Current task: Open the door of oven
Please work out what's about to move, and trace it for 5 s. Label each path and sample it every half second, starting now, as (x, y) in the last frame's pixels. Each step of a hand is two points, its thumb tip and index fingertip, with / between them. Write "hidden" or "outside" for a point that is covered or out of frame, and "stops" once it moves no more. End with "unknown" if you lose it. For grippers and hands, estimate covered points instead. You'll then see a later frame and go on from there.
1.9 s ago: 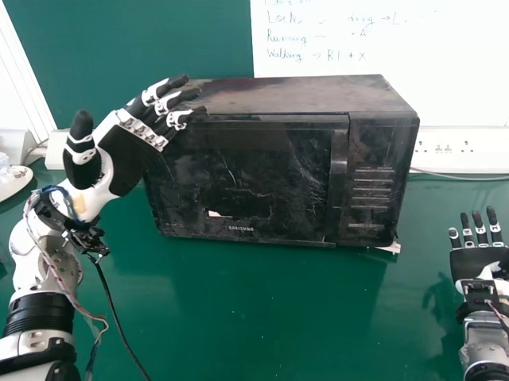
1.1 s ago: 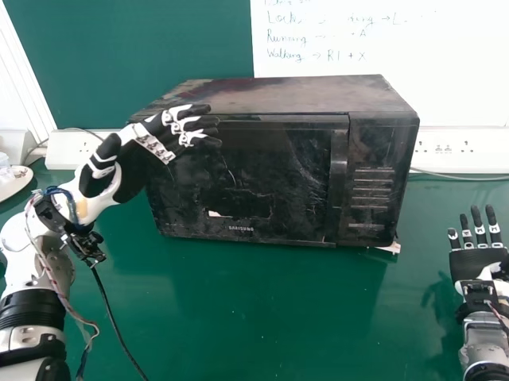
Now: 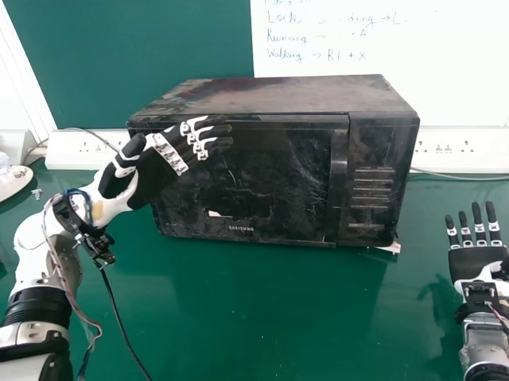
left robot hand: (142, 136)/(224, 118) (152, 136)/(231, 125) (165, 140)/(239, 134) (158, 121)/(237, 120) (171, 116)/(248, 120) (203, 122)/(270, 129) (227, 119)/(287, 129) (245, 123)/(296, 134) (261, 133)/(301, 148) (274, 142)/(306, 158) (278, 141)/(307, 160)

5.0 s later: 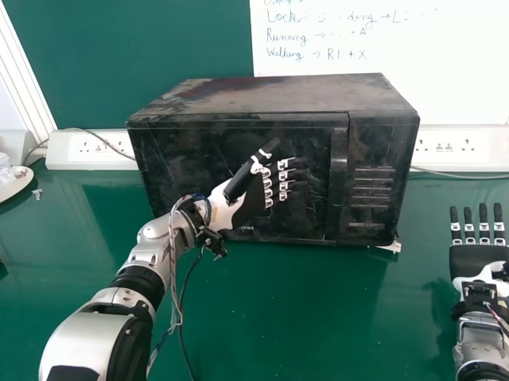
black microwave oven door: (241, 179) (241, 179) (241, 179) (241, 179) (241, 179) (241, 179) (241, 179) (242, 180) (245, 182) (248, 184) (251, 186)
left robot hand: (278, 141)/(307, 160) (284, 140)/(312, 161) (290, 139)/(318, 162) (297, 139)/(325, 164) (306, 138)/(335, 163) (316, 137)/(344, 163) (327, 140)/(352, 166) (338, 145)/(360, 172) (345, 152)/(366, 181) (345, 155)/(369, 184) (345, 157)/(373, 188)

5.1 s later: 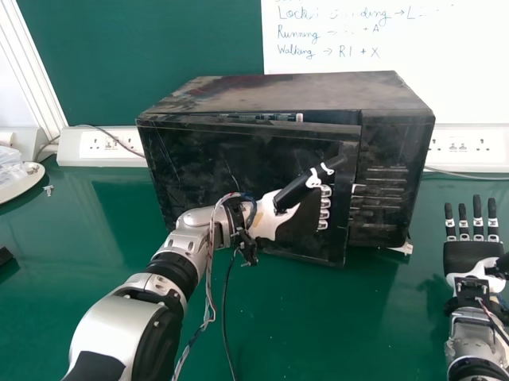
black microwave oven door: (251, 187) (252, 189) (253, 193) (252, 197) (246, 202) (237, 207) (229, 211) (221, 216) (216, 223) (216, 225) (209, 231)
left robot hand: (344, 158)/(374, 189) (340, 163)/(382, 196) (334, 170)/(386, 207) (324, 175)/(385, 220) (308, 182)/(376, 229) (290, 186)/(359, 237) (263, 185)/(333, 241) (236, 185)/(307, 244) (220, 190)/(281, 263) (205, 192)/(268, 269) (189, 206)/(238, 291)

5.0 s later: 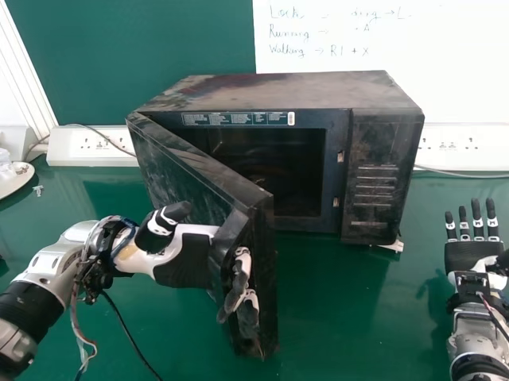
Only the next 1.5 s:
black microwave oven door: (209, 231) (188, 233) (177, 237) (171, 239)
left robot hand: (189, 206)/(238, 291) (144, 212)/(198, 307) (118, 224)/(166, 314) (103, 225)/(146, 317)

